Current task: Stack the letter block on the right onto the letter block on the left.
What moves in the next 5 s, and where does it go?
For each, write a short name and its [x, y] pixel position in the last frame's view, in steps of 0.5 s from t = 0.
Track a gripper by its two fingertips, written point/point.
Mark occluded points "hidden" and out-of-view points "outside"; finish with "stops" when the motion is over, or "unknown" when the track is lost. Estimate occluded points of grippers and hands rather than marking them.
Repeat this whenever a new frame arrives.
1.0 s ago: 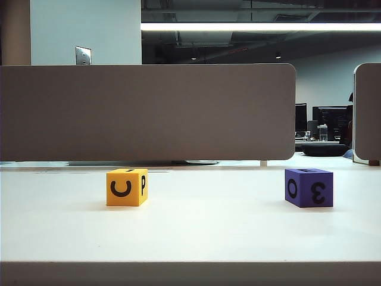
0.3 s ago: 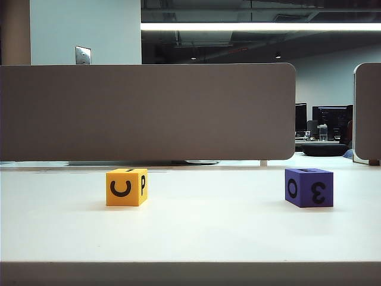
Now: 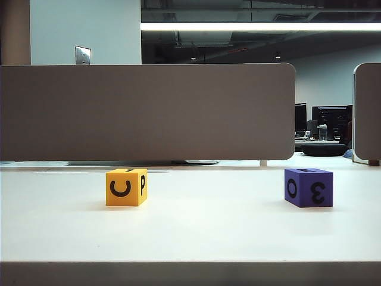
purple letter block: [309, 188] [309, 188] [309, 188] [309, 188] [309, 188] [309, 188] [310, 184] [271, 132] [191, 98] [136, 111] [131, 152]
robot's left gripper: outside outside [85, 26]/[85, 26] [89, 29]/[89, 29] [88, 30]/[88, 30] [87, 32]/[87, 32] [75, 29]/[75, 29] outside [57, 2]/[57, 2] outside outside
robot's right gripper: outside outside [302, 52]/[340, 54] [288, 119]/[334, 120] [290, 162]/[337, 160] [284, 180]/[330, 179] [296, 187]/[328, 186] [271, 143]/[300, 145] [164, 71]/[189, 75] [131, 136]/[151, 133] [123, 151]/[144, 148]

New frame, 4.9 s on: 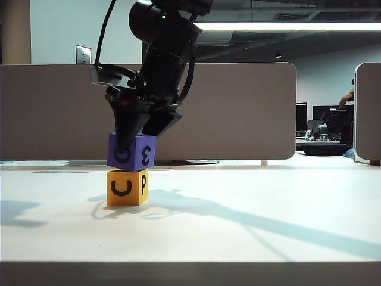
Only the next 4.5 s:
robot's right gripper: [122, 151]/[143, 148] [120, 150]/[147, 145] [147, 80]/[176, 80] [273, 43]/[274, 43] [330, 0]/[331, 0] outside outside outside outside outside

